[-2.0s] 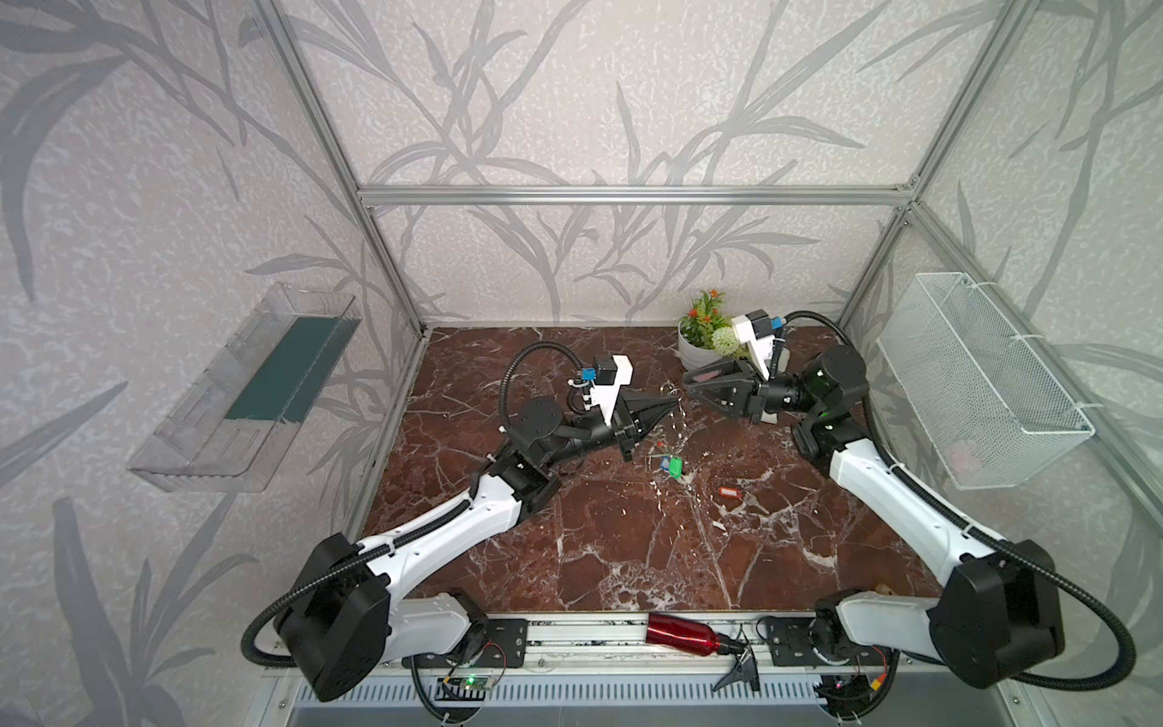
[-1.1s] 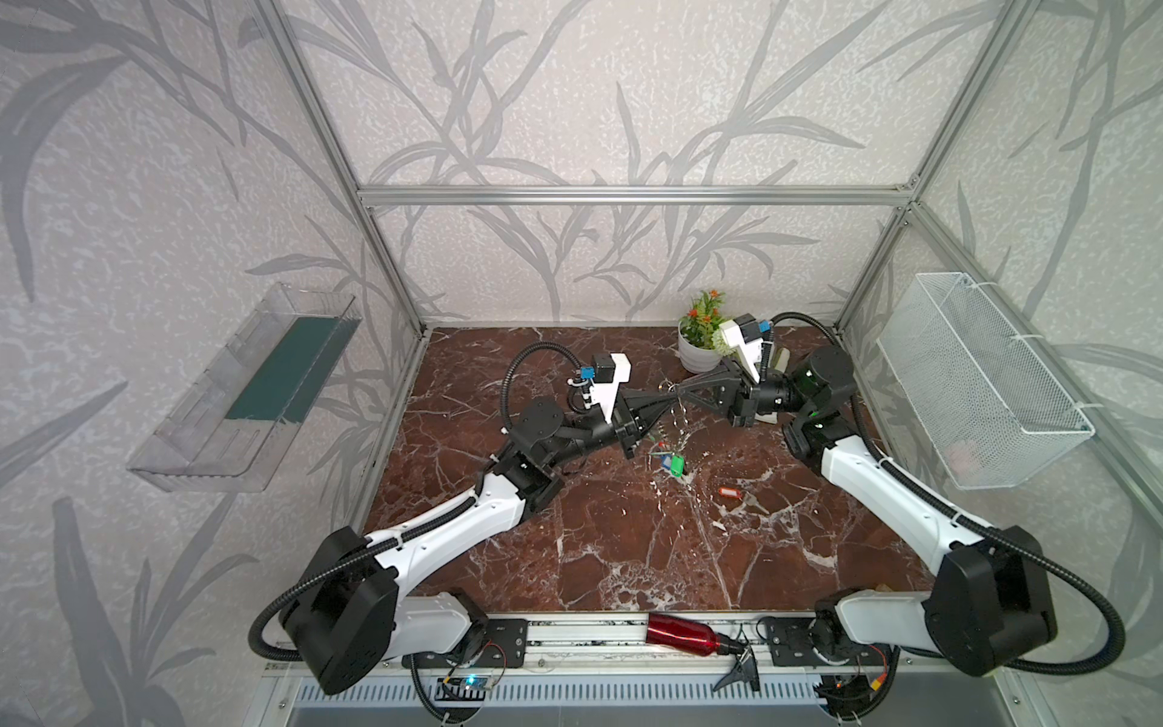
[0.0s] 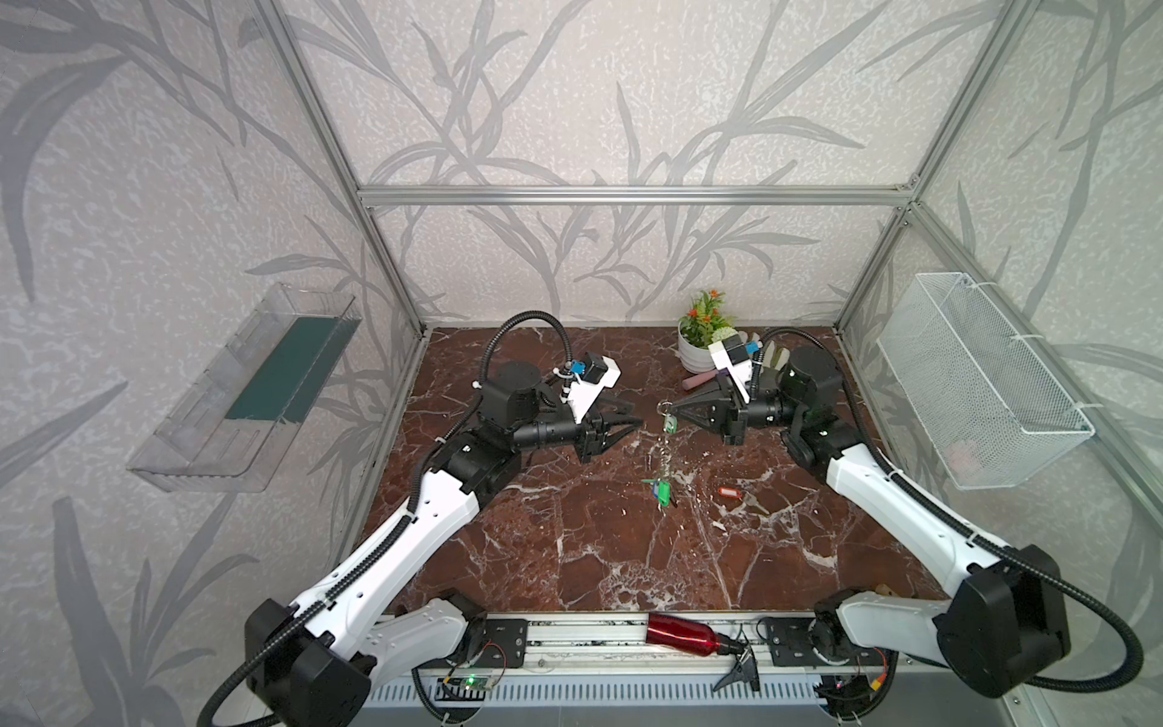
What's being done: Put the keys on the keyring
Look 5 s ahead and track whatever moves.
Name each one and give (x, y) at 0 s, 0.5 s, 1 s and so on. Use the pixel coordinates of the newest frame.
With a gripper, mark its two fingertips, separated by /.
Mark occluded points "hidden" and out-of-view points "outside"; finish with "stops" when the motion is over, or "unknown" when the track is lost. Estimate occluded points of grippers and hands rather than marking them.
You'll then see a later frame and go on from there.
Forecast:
metal keyring with tagged keys: (665, 453) (658, 460) (652, 465) (667, 432) (700, 411) (731, 411) stops
left gripper: (636, 413)/(643, 423) (642, 420)/(645, 428) (646, 427)/(646, 433) (626, 432)/(624, 437) (667, 470)/(663, 476) (710, 491)/(702, 499) (729, 497)/(718, 507) (737, 501)/(723, 512) (738, 500)/(725, 511) (720, 509)/(707, 518) (692, 513)/(678, 524)
right gripper: (667, 407)/(667, 411) (663, 414)/(663, 417) (661, 418)/(661, 422) (674, 391)/(674, 394) (718, 371)/(718, 376) (749, 371)/(749, 376) (759, 375)/(758, 380) stops

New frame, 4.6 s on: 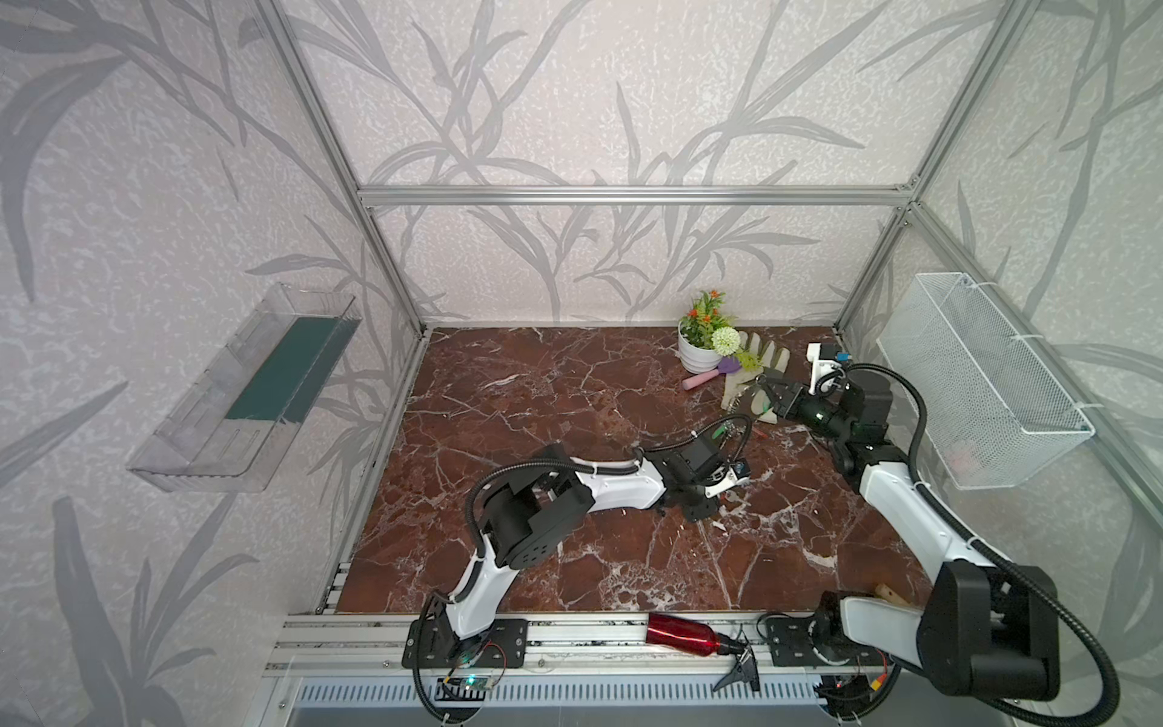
metal keyring with tagged keys: (740, 413) (740, 413) (739, 414) (736, 417) (736, 420) (734, 421) (733, 423) (709, 429) (693, 435) (690, 440) (698, 434)
key with red tag: hidden hidden (674, 496) (680, 495) hidden hidden hidden hidden (660, 450) (668, 437) (642, 452)
left gripper: (716, 511)/(703, 520) (686, 513)/(671, 525) (670, 508)/(657, 518) (675, 503)/(660, 517) (674, 503)/(658, 518) (674, 503)/(658, 518) (673, 502)/(656, 516) (661, 468)/(654, 477) (658, 440)/(657, 445) (664, 427)/(664, 430) (642, 442)/(639, 446)
right gripper: (760, 378)/(758, 383) (758, 378)/(757, 383) (758, 379)/(756, 384) (756, 383)/(754, 388) (754, 385)/(753, 391) (754, 387)/(752, 392) (753, 389)/(751, 394) (731, 396)/(729, 401) (714, 400)/(712, 405) (707, 399)/(705, 403) (717, 394)/(715, 398)

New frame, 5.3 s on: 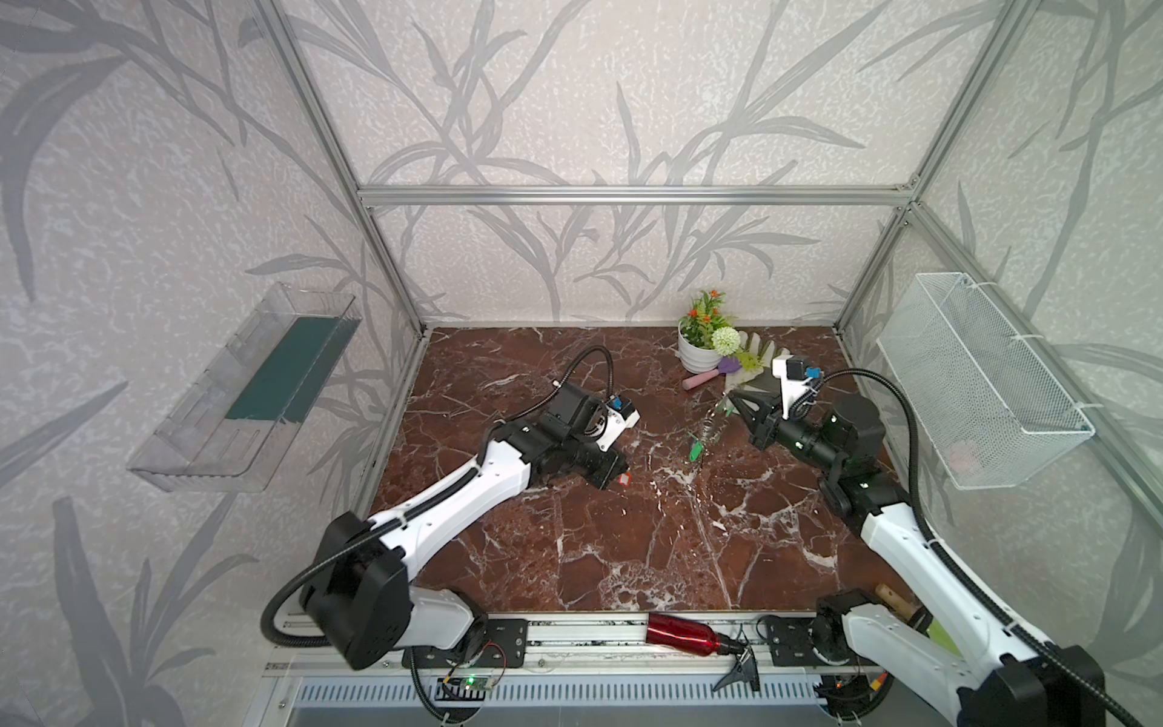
key with red tag: (623, 476) (625, 489) (616, 502) (622, 508) stops
left gripper: (627, 465)/(622, 471) (631, 476)/(623, 480) (625, 494)/(618, 496) (631, 496)/(624, 498) (635, 497)/(627, 500) (629, 509)/(619, 519) (628, 507)/(617, 523) (627, 508)/(615, 526) stops

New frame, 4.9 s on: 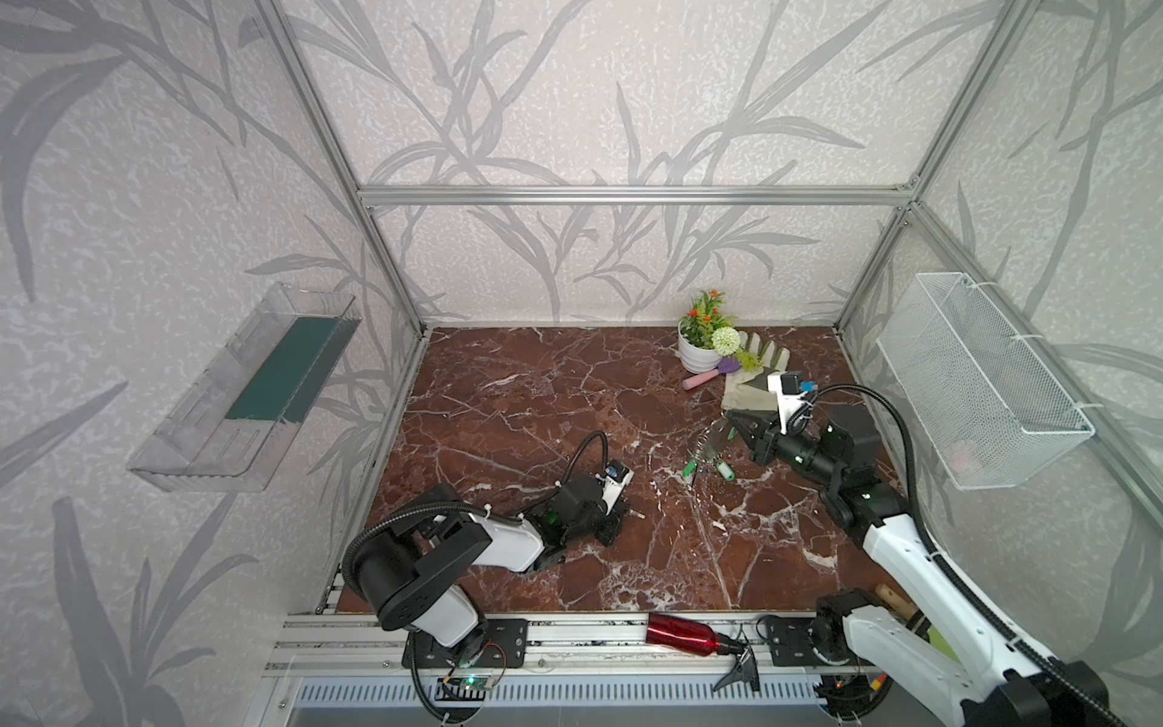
metal keyring with tagged keys: (709, 449) (709, 449) (707, 450) (694, 455) (674, 463) stops
key with red tag: (625, 509) (625, 509) (632, 492) (641, 474) (650, 459) (651, 454) (662, 452) (668, 446) stops
left gripper: (627, 511)/(614, 533) (625, 509)/(614, 531) (629, 490)/(623, 502) (636, 467)/(634, 473) (645, 445)/(644, 449) (651, 443)/(649, 449) (664, 440)/(662, 445) (671, 434)/(669, 439) stops
right gripper: (729, 411)/(727, 416) (727, 411)/(725, 416) (724, 414)/(723, 420) (712, 418)/(710, 423) (692, 421)/(692, 425) (685, 429)/(685, 433) stops

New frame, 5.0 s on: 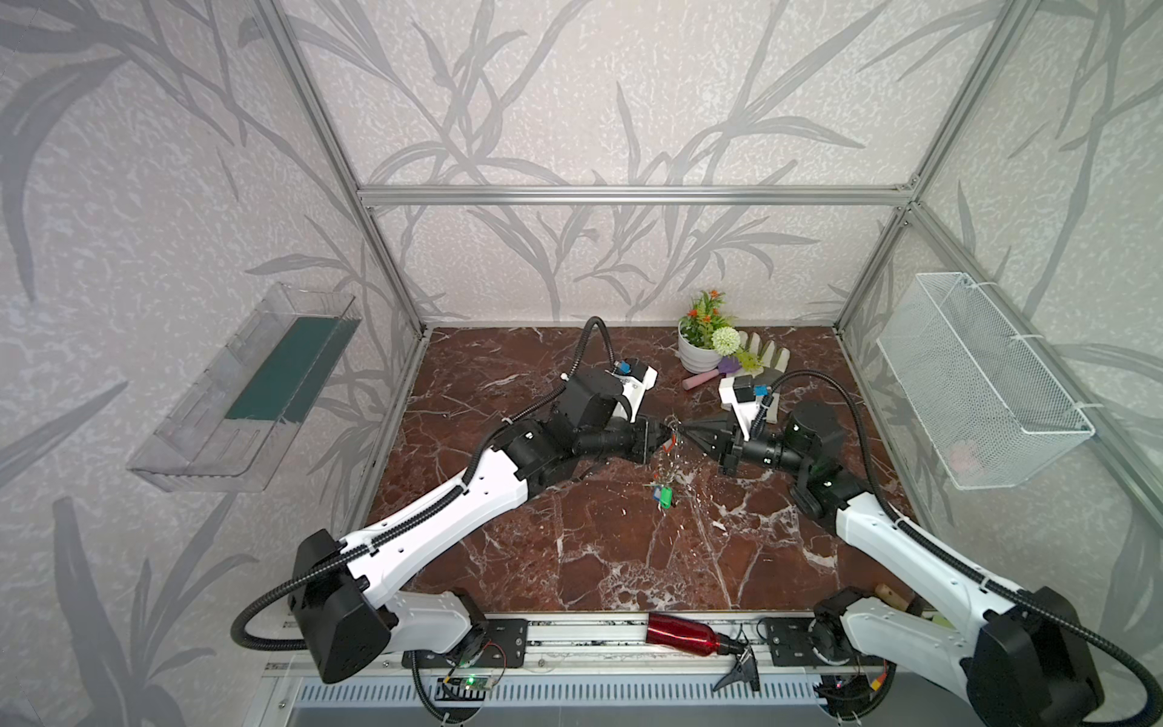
key with red tag: (671, 438) (665, 445) (660, 462) (651, 458) (641, 453) (648, 441) (656, 437) (646, 443) (630, 454) stops
left gripper: (672, 429)/(671, 434) (674, 433)/(672, 438) (672, 434)/(671, 440) (657, 436)/(655, 441) (641, 438)/(639, 443) (647, 431)/(645, 436) (656, 430)/(654, 436) (645, 434)/(643, 439) (628, 445)/(627, 450) (629, 457)/(628, 463) (632, 456)/(630, 461)

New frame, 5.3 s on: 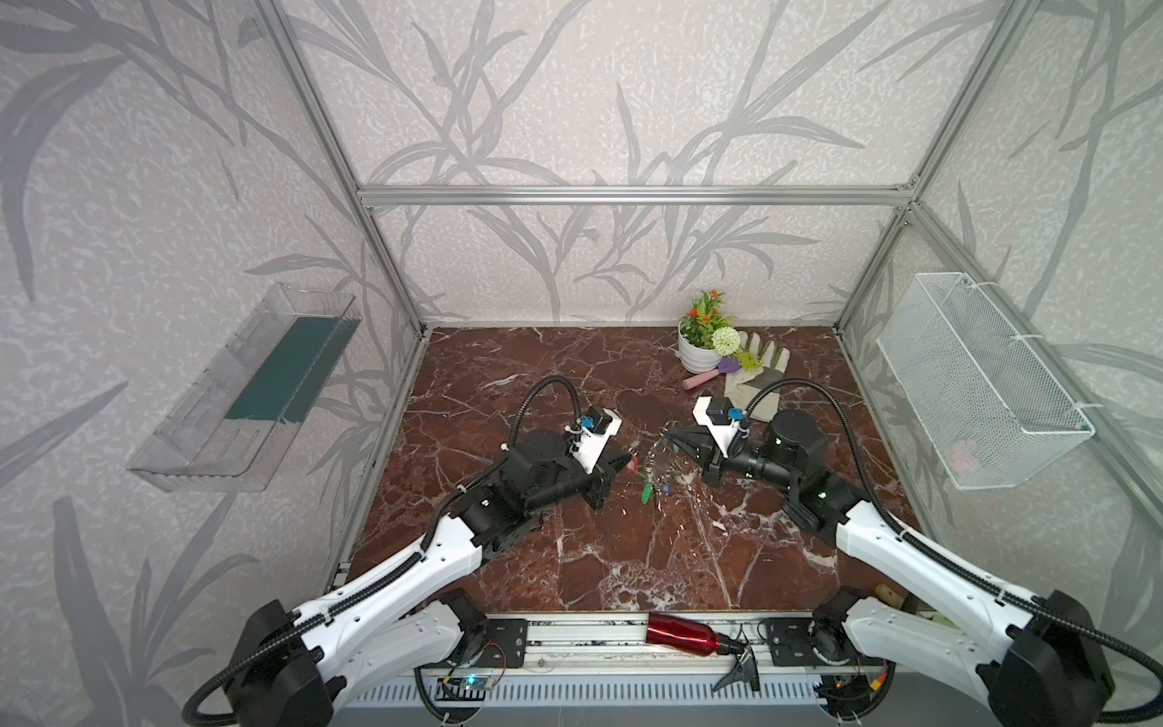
key with red tag: (632, 454) (632, 454) (631, 454) (625, 449) (629, 437) (638, 428) (641, 429) (640, 435) (641, 437) (637, 434) (626, 437)
left gripper: (632, 453)/(631, 458) (632, 453)/(630, 459) (631, 454)/(629, 460) (624, 443)/(622, 449) (628, 427)/(627, 433) (638, 421)/(636, 426) (642, 421)/(640, 427) (642, 424)/(640, 430) (642, 427)/(640, 432) (639, 427)/(637, 432) (627, 431)/(625, 436)

